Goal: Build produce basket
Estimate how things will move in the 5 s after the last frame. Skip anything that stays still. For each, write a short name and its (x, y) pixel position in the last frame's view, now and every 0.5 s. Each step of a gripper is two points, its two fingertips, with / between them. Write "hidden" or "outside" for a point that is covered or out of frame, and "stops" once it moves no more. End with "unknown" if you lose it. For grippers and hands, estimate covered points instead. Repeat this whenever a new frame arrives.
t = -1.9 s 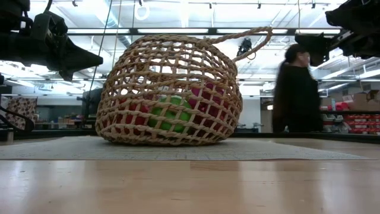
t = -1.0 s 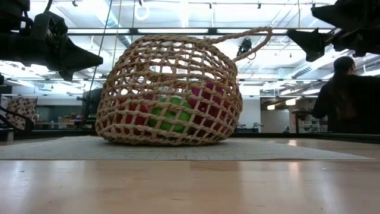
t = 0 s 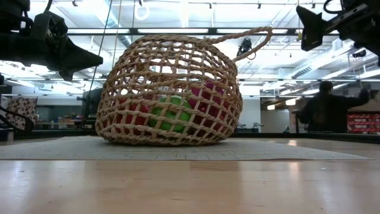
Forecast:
robot's right gripper: outside/(296, 9) outside/(298, 10) outside/(299, 25) outside/(301, 22) (344, 0)/(302, 32) (343, 7)/(302, 40) outside/(304, 28) outside/(322, 6) outside/(317, 11) outside/(294, 12) outside/(295, 12)

